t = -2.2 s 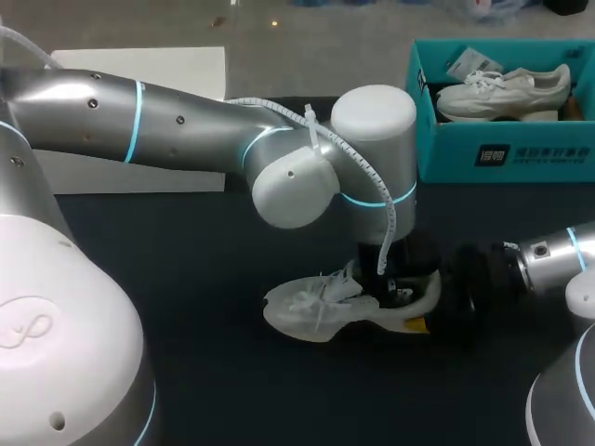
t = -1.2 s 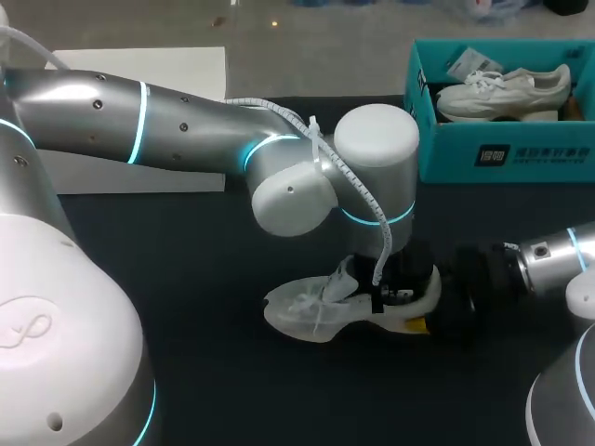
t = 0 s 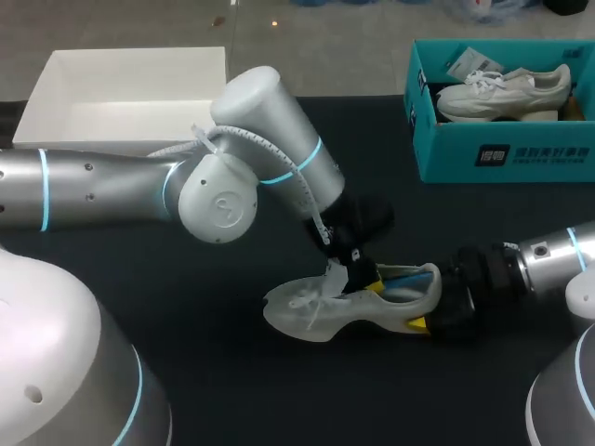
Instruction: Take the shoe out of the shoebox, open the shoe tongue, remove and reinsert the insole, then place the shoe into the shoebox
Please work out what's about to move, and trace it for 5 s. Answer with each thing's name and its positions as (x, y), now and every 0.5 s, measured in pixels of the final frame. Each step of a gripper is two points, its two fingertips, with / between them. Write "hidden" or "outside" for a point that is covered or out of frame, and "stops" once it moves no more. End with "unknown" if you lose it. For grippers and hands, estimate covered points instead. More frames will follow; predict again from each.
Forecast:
black and blue insole: (360, 295) (369, 292) (372, 291) (372, 291) (371, 290) (372, 286) (373, 279) (390, 255) (417, 211) (423, 193) (422, 182)
robot's left gripper: (378, 289)/(379, 290) (379, 279)/(380, 286) (379, 272)/(385, 308) (386, 272)/(391, 311) (397, 288)/(400, 307) (393, 285)/(394, 287) (389, 269)/(389, 271) (402, 241)/(402, 243) (429, 198)/(429, 200) (427, 174)/(427, 177) (428, 169)/(428, 172)

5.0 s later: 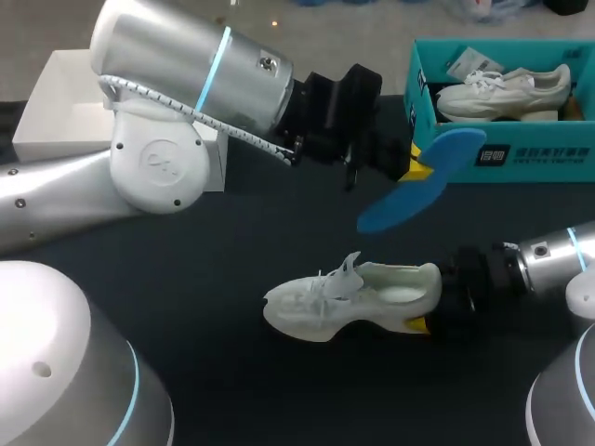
black and blue insole: (422, 182) (434, 186) (419, 210) (396, 222) (393, 230) (389, 235) (383, 240) stops
robot's left gripper: (428, 169)/(428, 172) (442, 165)/(442, 167) (416, 182)/(416, 183) (394, 185)/(393, 186) (393, 201)/(393, 202) (385, 202)/(384, 203) (378, 206)/(378, 207) stops
robot's right gripper: (406, 325)/(402, 287) (406, 325)/(402, 287) (406, 325)/(402, 287) (406, 325)/(401, 287) (406, 325)/(402, 287) (406, 325)/(402, 287) (411, 323)/(406, 283) (428, 319)/(422, 279) (431, 315)/(428, 275) (420, 309)/(424, 270) (424, 303)/(425, 262)

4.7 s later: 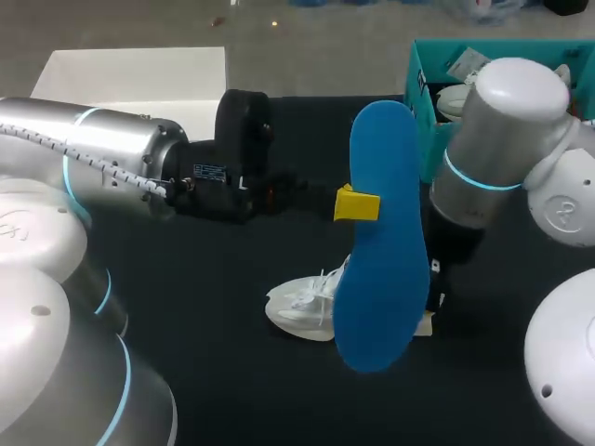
white sneaker: (356, 302) (356, 302) (356, 302) (356, 302) (356, 302) (356, 302) (356, 300) (353, 286) (345, 251) stops
robot's right gripper: (423, 312)/(425, 270) (425, 298)/(424, 257) (430, 304)/(427, 262) (436, 308)/(432, 267) (418, 289)/(414, 247) (392, 285)/(389, 248) (377, 279)/(376, 265) (377, 262)/(378, 261) (368, 253)/(370, 252) (365, 253)/(367, 253) (357, 252)/(359, 253)

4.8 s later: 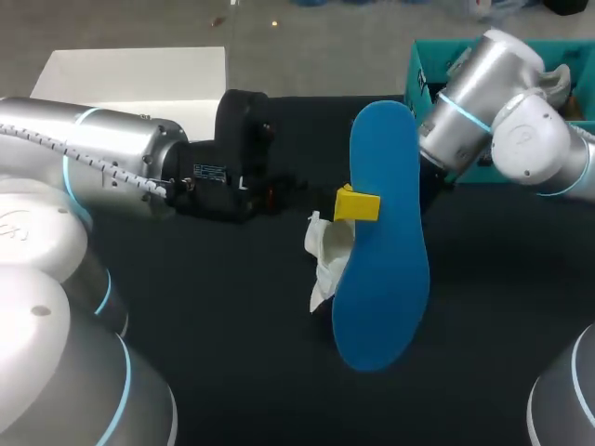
white sneaker: (342, 255) (339, 252) (337, 249) (338, 262) (332, 274) stops
robot's right gripper: (358, 254)/(360, 255) (356, 258)/(357, 259) (349, 255)/(351, 256) (355, 268)/(357, 269) (347, 279)/(350, 279) (336, 252)/(365, 268) (357, 234)/(389, 256) (366, 193)/(392, 224) (425, 151)/(434, 191) (436, 152)/(442, 195) (455, 138)/(454, 182)

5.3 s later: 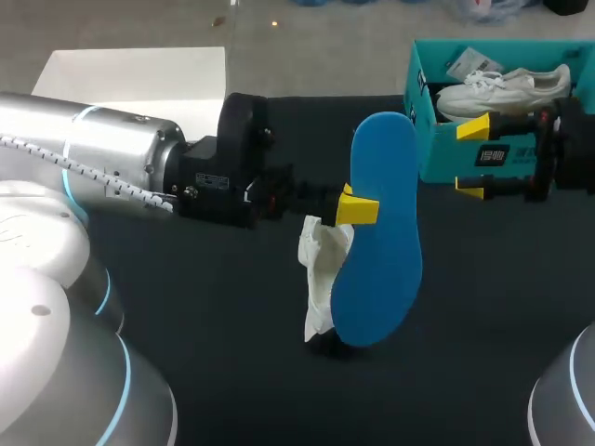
black and blue insole: (379, 232) (379, 211) (378, 190) (377, 175) (371, 196) (374, 189) (392, 182) (392, 190) (387, 203) (382, 216) (367, 219)
robot's left gripper: (376, 209)/(376, 211) (372, 180)/(372, 183) (367, 170)/(367, 174) (371, 174)/(370, 178) (356, 209)/(356, 211) (367, 198)/(366, 201) (390, 194)/(389, 196) (394, 191)/(385, 215) (359, 169)/(329, 221) (327, 118)/(282, 168) (347, 95)/(291, 133)
robot's right gripper: (456, 137)/(456, 181) (457, 137)/(456, 182) (457, 137)/(456, 182) (457, 137)/(456, 182) (451, 123)/(448, 167) (419, 130)/(418, 165) (406, 143)/(406, 154) (403, 153)/(403, 156) (398, 175)/(399, 178) (387, 181)/(387, 183) (373, 187)/(373, 189)

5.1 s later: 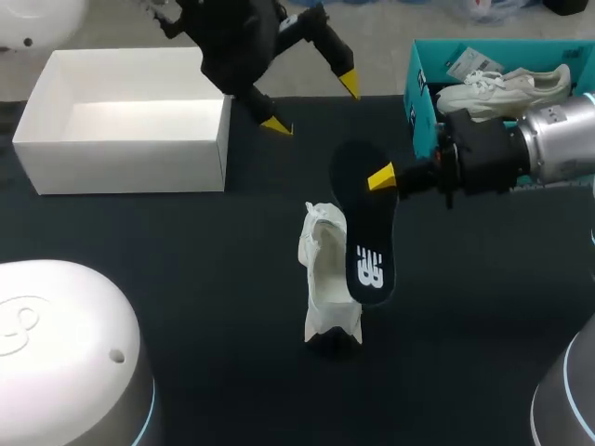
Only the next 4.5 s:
black and blue insole: (364, 220) (358, 216) (362, 209) (366, 203) (368, 200) (375, 198) (383, 197) (390, 181) (391, 174) (386, 174)
robot's left gripper: (354, 93)/(295, 127) (374, 119)/(309, 129) (383, 126)/(314, 124) (394, 129)/(324, 122) (395, 128)/(325, 126) (391, 98)/(320, 111) (357, 87)/(294, 119) (364, 91)/(315, 132) (362, 107)/(332, 153) (367, 127)/(360, 154)
robot's right gripper: (369, 187)/(370, 189) (362, 182)/(363, 184) (369, 171)/(370, 173) (373, 172)/(373, 174) (376, 172)/(376, 175) (383, 165)/(383, 167) (390, 168)/(390, 171) (399, 148)/(398, 151) (404, 142)/(403, 145) (393, 143)/(392, 146)

